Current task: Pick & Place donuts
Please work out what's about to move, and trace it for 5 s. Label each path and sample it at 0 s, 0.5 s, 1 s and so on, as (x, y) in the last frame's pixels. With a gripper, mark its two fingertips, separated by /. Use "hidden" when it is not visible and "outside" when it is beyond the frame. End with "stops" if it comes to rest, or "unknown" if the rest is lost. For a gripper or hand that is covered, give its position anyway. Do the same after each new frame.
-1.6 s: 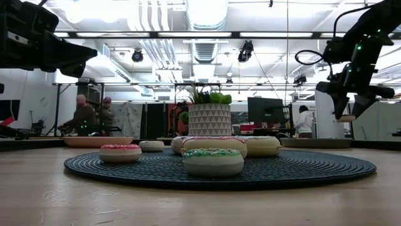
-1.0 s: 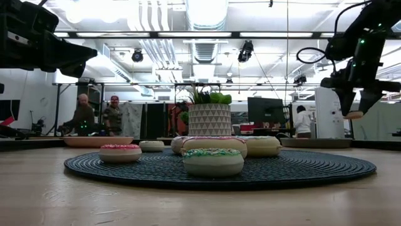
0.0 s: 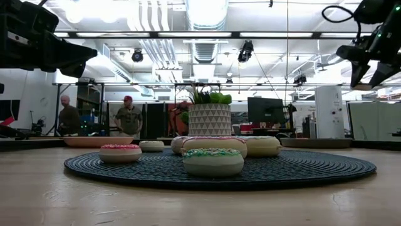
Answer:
small tan donut: (362, 87) (370, 85) (378, 83) (385, 83) (385, 91) (387, 89) (395, 79) (397, 62) hidden hidden (367, 85)
robot's right gripper: (353, 87)/(368, 89) (364, 80)/(379, 80) (380, 85)/(394, 81) (379, 87)/(391, 83) (381, 96)/(391, 92) (384, 94)/(394, 89) (393, 81)/outside (394, 64)/outside (396, 67)/outside (371, 77)/(381, 74) (363, 87)/(371, 85)

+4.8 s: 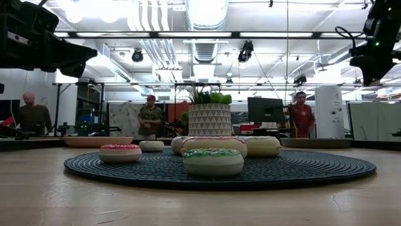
small tan donut: (372, 83) (360, 88) (348, 93) (338, 96) (336, 96) (333, 93) (325, 91) (319, 89) (319, 88) (321, 87) (326, 80)
robot's right gripper: (366, 85)/(375, 83) (355, 87)/(363, 86) (343, 94)/(349, 94) (334, 98)/(336, 97) (333, 97)/(335, 96) (329, 94)/(332, 92) (322, 92)/(324, 90) (317, 91)/(317, 87) stops

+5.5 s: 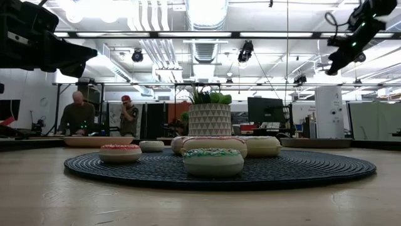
small tan donut: (331, 72) (357, 58) (377, 46) hidden hidden hidden hidden hidden hidden (304, 26) (293, 45)
robot's right gripper: (328, 74)/(332, 72) (357, 63)/(365, 61) (373, 40)/(387, 38) (376, 20)/(391, 17) outside outside outside outside outside (303, 19)/(303, 30) (291, 43)/(293, 52)

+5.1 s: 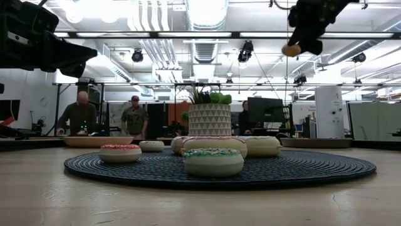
small tan donut: (291, 50) (284, 66) (281, 77) (283, 88) (285, 99) (286, 110) (291, 121) (293, 125) (293, 126) (293, 134) (294, 137)
robot's right gripper: (288, 46)/(290, 56) (280, 64)/(285, 71) (276, 75)/(283, 82) (276, 85)/(282, 90) (275, 94)/(280, 99) (282, 109)/(289, 113) (288, 124)/(296, 124) (288, 126)/(296, 126) (288, 126)/(296, 126) (288, 136)/(296, 136) (287, 140)/(294, 139)

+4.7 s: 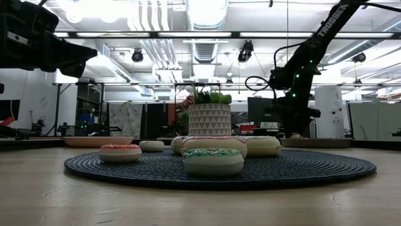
robot's right gripper: (287, 139)/(295, 139) (287, 140)/(294, 139) (286, 140)/(294, 139) (285, 140)/(293, 140) (284, 139)/(294, 139) (279, 112)/(288, 115) (282, 85)/(287, 92) (281, 60)/(280, 74) (274, 41)/(268, 61) (251, 44)/(247, 66) (244, 67)/(240, 86)

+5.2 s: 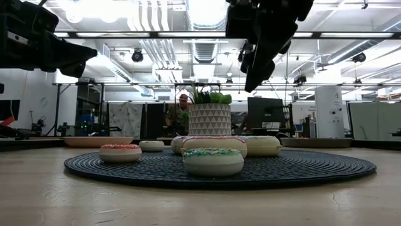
robot's right gripper: (256, 71)/(248, 90) (255, 106)/(252, 116) (255, 110)/(255, 117) (254, 129)/(256, 133) (253, 136)/(256, 138) (254, 149)/(257, 149) (256, 150)/(258, 150) (253, 145)/(256, 146) (254, 145)/(256, 146) (257, 146)/(259, 148) (262, 150)/(263, 151)

